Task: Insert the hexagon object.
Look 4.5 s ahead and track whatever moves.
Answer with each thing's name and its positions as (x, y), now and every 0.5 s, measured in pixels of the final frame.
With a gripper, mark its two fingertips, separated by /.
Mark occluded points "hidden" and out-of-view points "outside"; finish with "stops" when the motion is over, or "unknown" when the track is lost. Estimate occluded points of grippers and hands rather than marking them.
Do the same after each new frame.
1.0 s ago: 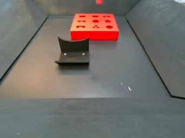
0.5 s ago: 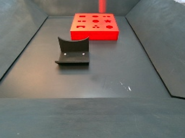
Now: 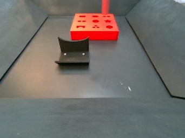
red hexagonal peg: (106, 5) (106, 7) (107, 9) (109, 11) (111, 12) (111, 14) (111, 16) (111, 18) stops
metal robot gripper: outside outside outside outside (108, 1)/(117, 1) (107, 5)/(116, 5) (107, 10)/(116, 10) (107, 13)/(115, 13) stops

